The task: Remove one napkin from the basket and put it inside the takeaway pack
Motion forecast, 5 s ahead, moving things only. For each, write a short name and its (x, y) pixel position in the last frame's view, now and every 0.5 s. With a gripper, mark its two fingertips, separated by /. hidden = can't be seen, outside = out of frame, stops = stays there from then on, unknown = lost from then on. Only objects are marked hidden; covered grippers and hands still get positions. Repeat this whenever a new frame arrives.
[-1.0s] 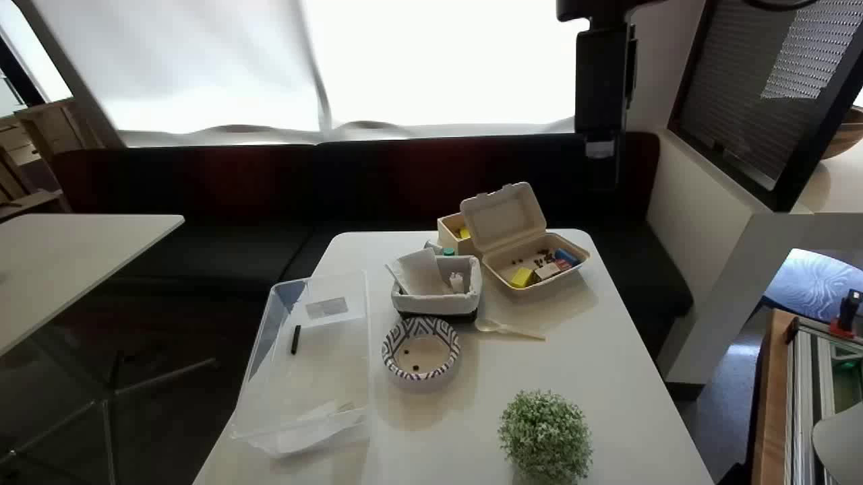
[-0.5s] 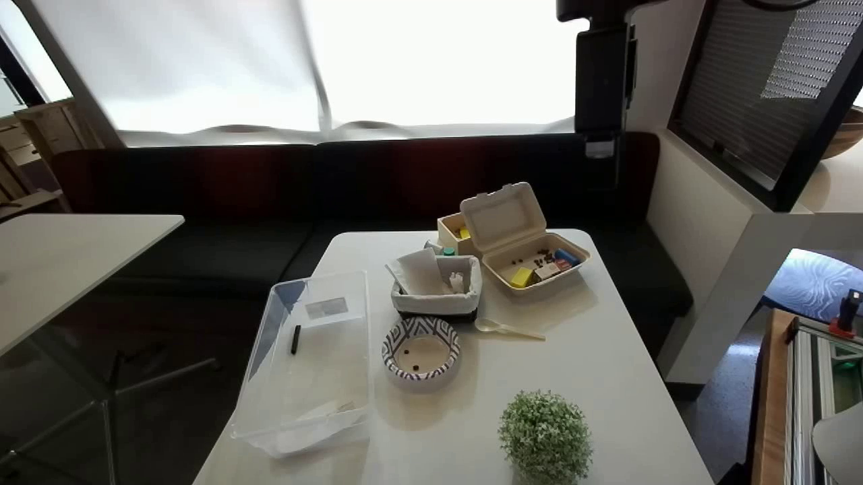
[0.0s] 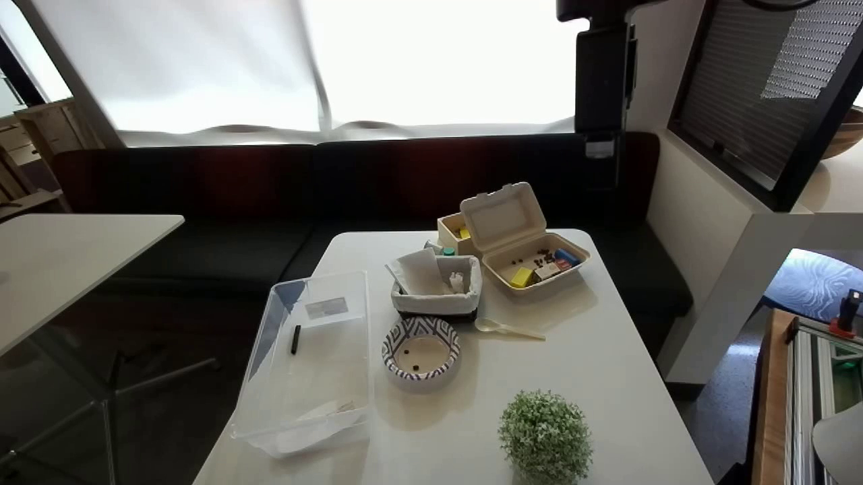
gripper: (609, 153)/(600, 184) (581, 138)/(563, 159) (522, 131)/(484, 128) (446, 150)/(391, 139) (415, 188)/(365, 182) (415, 193)/(367, 189) (415, 192)/(369, 185) (414, 217)/(371, 215) (417, 233)/(377, 235) (414, 244)/(378, 245) (414, 255)/(382, 256)

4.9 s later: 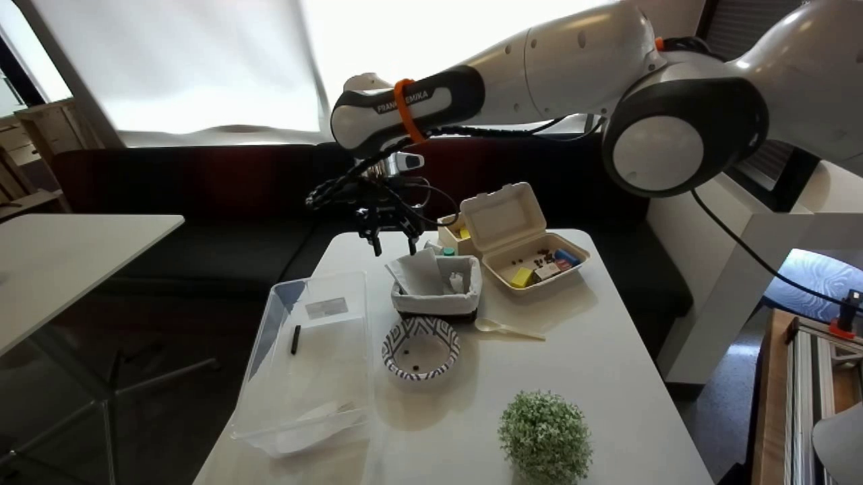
white paper napkin: (418, 273) (418, 273) (418, 273) (418, 273) (418, 274) (419, 274) (419, 275) (406, 265) (408, 256) (420, 258) (430, 270)
gripper: (414, 253)/(382, 255) (412, 259)/(385, 260) (411, 259)/(385, 260) (412, 261)/(389, 262) (411, 262)/(391, 263) (404, 264)/(398, 264) (401, 263)/(401, 263) (393, 245)/(392, 245) (399, 232)/(398, 231) (415, 233)/(415, 233) (456, 257)/(456, 257)

